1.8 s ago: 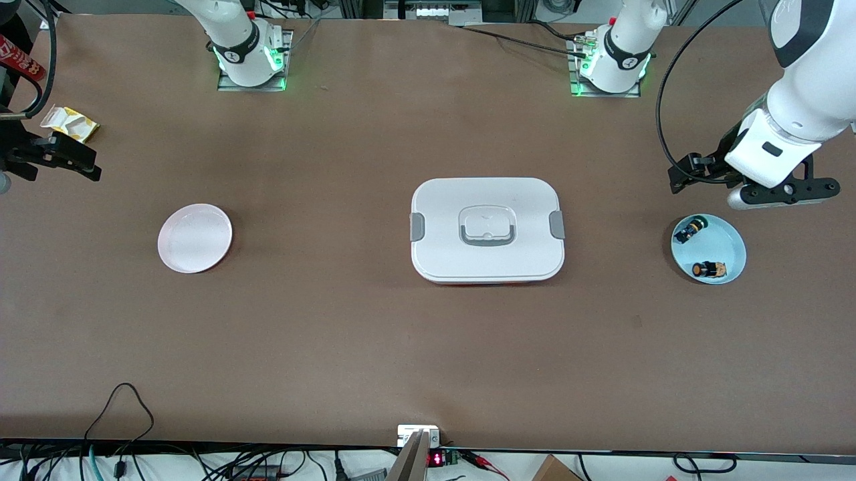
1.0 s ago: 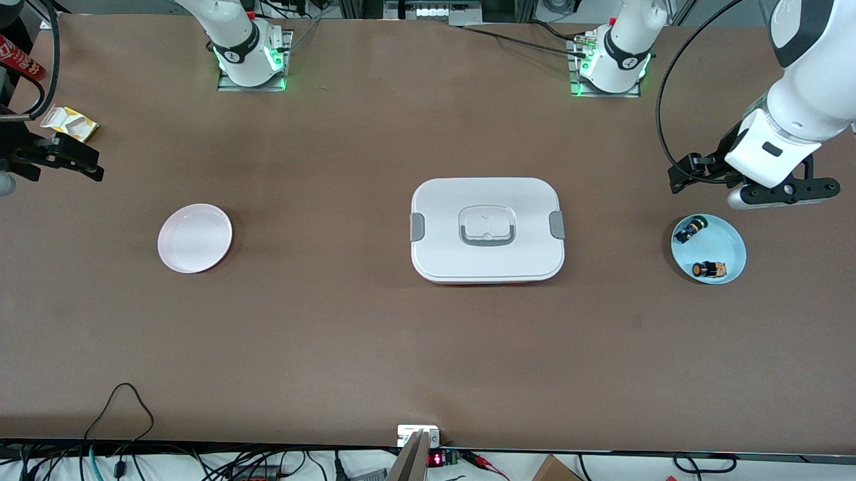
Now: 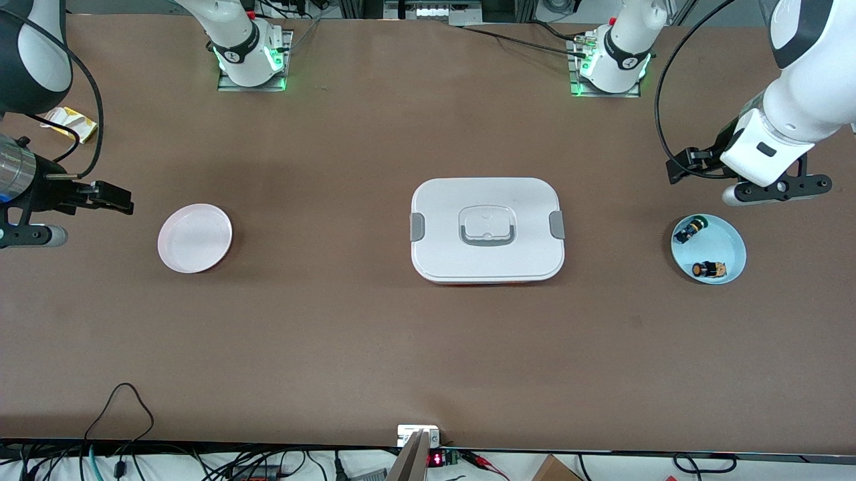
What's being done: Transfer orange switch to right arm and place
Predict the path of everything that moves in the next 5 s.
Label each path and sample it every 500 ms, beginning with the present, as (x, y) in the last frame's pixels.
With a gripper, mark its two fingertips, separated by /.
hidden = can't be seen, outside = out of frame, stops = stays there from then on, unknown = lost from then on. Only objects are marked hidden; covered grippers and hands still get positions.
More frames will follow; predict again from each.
orange and black switch: (709, 269) (709, 269) (709, 269) (709, 269) (709, 269) (709, 269) (709, 269) (709, 269) (709, 269) (701, 260) (679, 239)
robot's left gripper: (672, 181)/(722, 175) (669, 188)/(718, 181) (696, 217)/(742, 211) (726, 251)/(769, 252) (714, 270)/(754, 273) (704, 271)/(741, 273) (700, 270)/(736, 272) (692, 270)/(726, 271) (694, 270)/(720, 271) (692, 265)/(717, 268) (680, 236)/(703, 243)
robot's right gripper: (76, 209)/(128, 210) (88, 212)/(140, 210) (92, 215)/(144, 213) (92, 215)/(144, 213) (92, 215)/(144, 213) (91, 215)/(143, 213) (93, 215)/(145, 213) (101, 216)/(153, 212) (102, 215)/(155, 212) (102, 215)/(155, 212) (110, 211)/(158, 207)

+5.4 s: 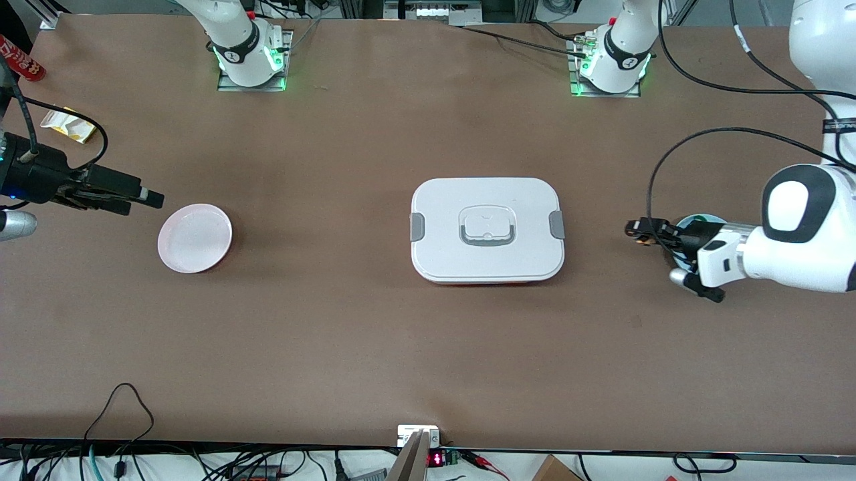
orange and black switch: (642, 231) (566, 214) (489, 201) (409, 202) (371, 197) stops
robot's left gripper: (626, 226)/(644, 237) (557, 201)/(564, 222) (491, 179)/(484, 213) (395, 181)/(390, 218) (365, 177)/(363, 214) stops
robot's right gripper: (133, 211)/(162, 204) (197, 215)/(205, 206) (236, 210)/(227, 210) (265, 200)/(250, 210) (305, 195)/(298, 209) (334, 193)/(331, 208) (343, 192)/(342, 208) (354, 200)/(351, 218) (369, 197)/(369, 214) (369, 196)/(368, 213) (369, 187)/(369, 202)

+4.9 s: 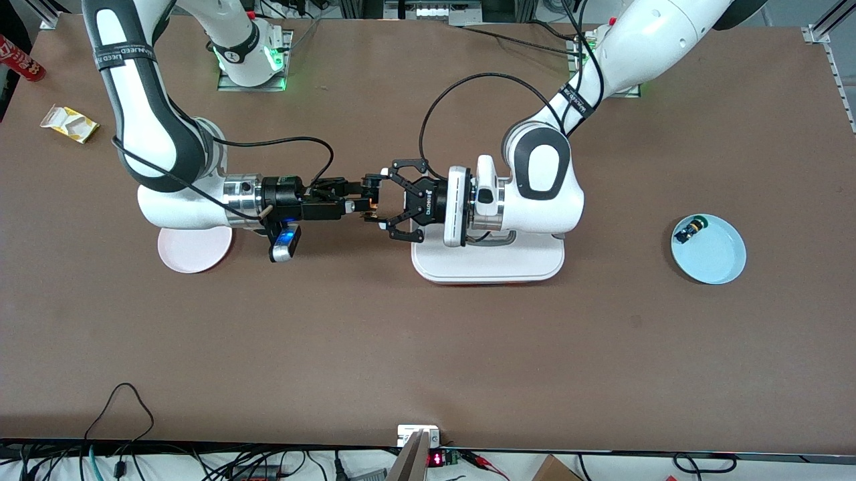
orange and black switch: (370, 198) (369, 197) (368, 197) (366, 196) (363, 197) (341, 197) (303, 194) (254, 200) (201, 218) (172, 236) (186, 235)
robot's left gripper: (366, 179)/(364, 216) (366, 179)/(364, 216) (364, 177)/(363, 215) (369, 172)/(368, 222) (374, 173)/(372, 223) (417, 173)/(407, 223) (492, 172)/(479, 216) (537, 169)/(533, 209) (594, 162)/(612, 198) (652, 167)/(694, 192) (677, 197)/(731, 213)
robot's right gripper: (369, 188)/(369, 203) (370, 187)/(370, 202) (372, 189)/(372, 196) (372, 188)/(372, 196) (369, 190)/(369, 196) (344, 189)/(344, 195) (307, 189)/(313, 189) (247, 201)/(258, 193) (180, 237)/(192, 223) (159, 256)/(166, 239) (179, 253)/(182, 237)

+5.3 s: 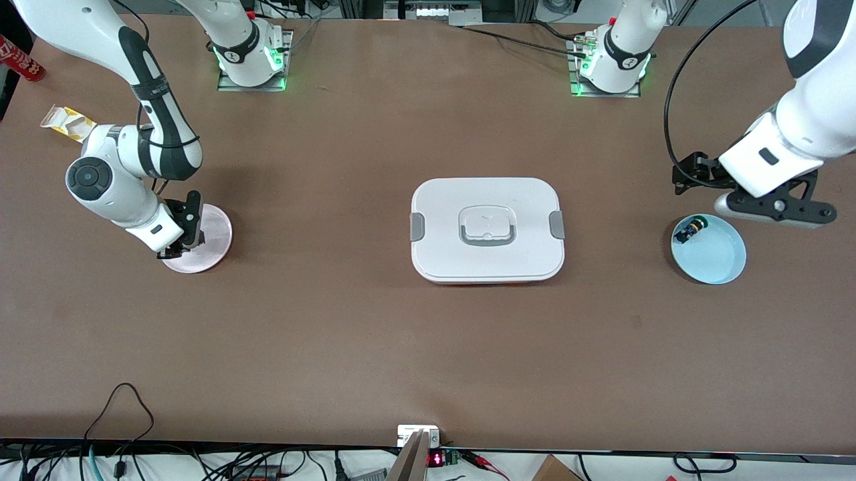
robot's left gripper: (678, 190)/(733, 198) (683, 182)/(738, 187) (686, 182)/(741, 187) (690, 178)/(745, 182) (689, 178)/(744, 182) (690, 178)/(744, 182) (689, 177)/(744, 181) stops
robot's right gripper: (184, 250)/(187, 234) (188, 243)/(190, 228) (191, 244)/(194, 229) (178, 255)/(189, 223) (172, 244)/(193, 212) (180, 212)/(214, 196) (168, 193)/(208, 184) (122, 197)/(169, 188) (96, 209)/(147, 206) (55, 197)/(106, 205) (56, 198)/(107, 203)

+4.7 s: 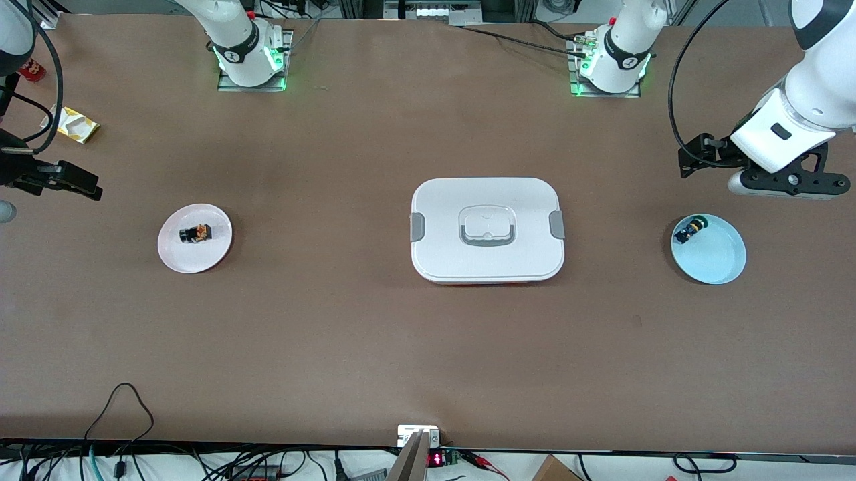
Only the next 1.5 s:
robot's right gripper: (44, 191)/(98, 196) (64, 208)/(114, 213) (49, 176)/(100, 180) (48, 175)/(99, 179)

